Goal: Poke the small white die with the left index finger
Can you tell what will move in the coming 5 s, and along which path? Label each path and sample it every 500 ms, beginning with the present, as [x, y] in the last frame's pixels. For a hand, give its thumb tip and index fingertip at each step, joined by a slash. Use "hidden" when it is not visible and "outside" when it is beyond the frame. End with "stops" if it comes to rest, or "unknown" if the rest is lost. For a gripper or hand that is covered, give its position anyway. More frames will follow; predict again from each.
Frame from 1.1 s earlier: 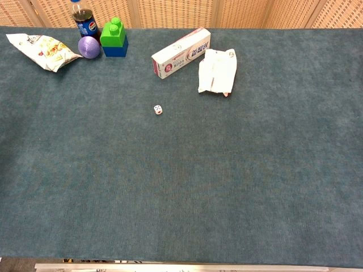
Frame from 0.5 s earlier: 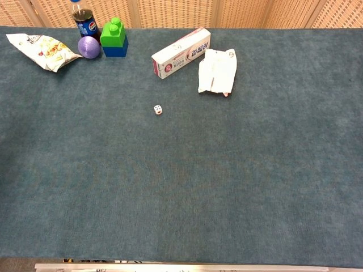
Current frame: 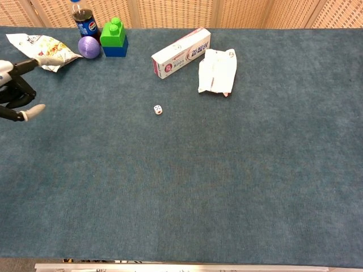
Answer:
small white die: [158, 110] [158, 110] [158, 110] [158, 110] [158, 110] [157, 110] [152, 111] [149, 112] [148, 113] [145, 115] [142, 117]
white five-fingered robot hand: [44, 106]/[62, 62] [90, 102]/[122, 83] [115, 104]/[144, 93] [131, 101]/[156, 92] [142, 108]/[167, 100] [142, 114]/[166, 107] [131, 114]/[156, 107] [130, 113]/[154, 105] [131, 115]/[154, 107] [122, 114]/[147, 105] [111, 111]/[137, 100]

